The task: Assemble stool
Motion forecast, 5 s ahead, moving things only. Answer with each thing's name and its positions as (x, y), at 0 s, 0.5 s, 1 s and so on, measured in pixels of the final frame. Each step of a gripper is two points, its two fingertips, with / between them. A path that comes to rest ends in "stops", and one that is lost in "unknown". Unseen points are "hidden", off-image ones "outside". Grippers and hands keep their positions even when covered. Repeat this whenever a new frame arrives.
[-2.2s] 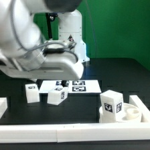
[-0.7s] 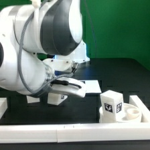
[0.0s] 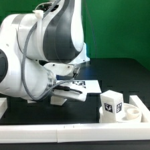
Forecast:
white stool leg: (60, 95) (64, 82) (68, 70) (96, 64) (111, 68) (125, 78) (134, 84) (138, 91) (137, 95) (138, 97) (138, 96)
gripper: (55, 93)/(66, 95) (60, 76)/(71, 77) (64, 70)/(76, 70) (97, 58)/(112, 58) (102, 65)/(117, 65) (115, 75)/(130, 75) (127, 82)/(142, 82) (129, 87)/(144, 87) (129, 93)/(143, 93) (130, 95)/(144, 94) (130, 93)/(144, 93)

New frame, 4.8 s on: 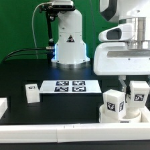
white stool leg: (138, 97) (138, 96) (138, 96) (138, 96) (137, 96) (137, 96) (137, 96) (137, 96) (136, 97) (135, 99) (134, 99)
white stool leg: (114, 105) (114, 105) (114, 104) (114, 104) (114, 105) (114, 105) (114, 105) (114, 105) (113, 105) (112, 105) (110, 105)
gripper: (130, 94)/(144, 93) (130, 93)/(144, 93) (130, 93)/(144, 93) (130, 94)/(144, 94) (130, 94)/(144, 94) (123, 93)/(149, 94) (118, 88)/(147, 90) (125, 92)/outside (130, 92)/(145, 95) (128, 94)/(139, 97) (128, 93)/(135, 98)

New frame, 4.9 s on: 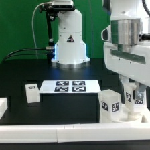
white stool leg: (134, 99) (132, 100) (129, 100) (128, 100) (128, 100) (128, 100) (128, 100) (128, 100) (128, 100) (129, 100) (131, 101)
white stool leg: (110, 105) (108, 104) (105, 103) (105, 103) (105, 103) (105, 103) (105, 103) (105, 103) (105, 103) (104, 102) (104, 102)
gripper: (128, 93)/(136, 98) (129, 95)/(127, 99) (128, 92)/(129, 99) (124, 83)/(142, 86) (117, 80)/(146, 81) (114, 81)/(145, 80) (121, 84)/(146, 79) (119, 84)/(138, 79) (126, 91)/(137, 83) (126, 100)/(138, 92) (126, 97)/(136, 94)

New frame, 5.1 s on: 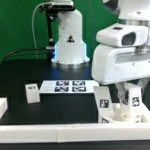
white stool leg: (131, 101) (132, 100) (133, 101) (134, 102) (137, 103) stops
gripper: (125, 97)/(137, 95) (126, 95)/(141, 96) (129, 96)/(142, 99) (132, 96)/(141, 100) (140, 96)/(140, 101) (136, 91)/(142, 101) (129, 84)/(149, 91) (129, 85)/outside (127, 87)/outside (137, 88)/outside (141, 94)/(149, 87)

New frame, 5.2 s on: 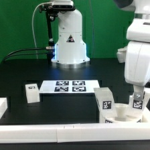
white stool leg: (138, 104) (138, 104) (137, 104) (136, 105) (135, 105) (132, 104) (132, 104) (131, 104) (129, 103) stops
gripper: (139, 99)/(144, 90) (134, 99)/(141, 91) (129, 97)/(140, 95) (129, 95)/(144, 96) (128, 95)/(143, 98) (130, 94)/(142, 99) (135, 94)/(139, 100) (134, 92)/(140, 103) (129, 79)/(149, 86) (124, 80)/outside (124, 81)/outside

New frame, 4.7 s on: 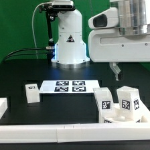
white stool leg: (129, 103) (129, 103) (129, 103) (129, 103) (129, 103) (131, 102) (132, 103) (134, 104) (136, 105) stops
gripper: (124, 80)/outside (124, 83)/outside (124, 86)/(144, 80) (121, 95)/(144, 89) (124, 101)/(142, 97) (126, 99)/(140, 97) (125, 99)/(141, 100) (127, 97)/(140, 101) (132, 98)/(137, 103) (138, 98)/(134, 103) (137, 89)/(140, 98)

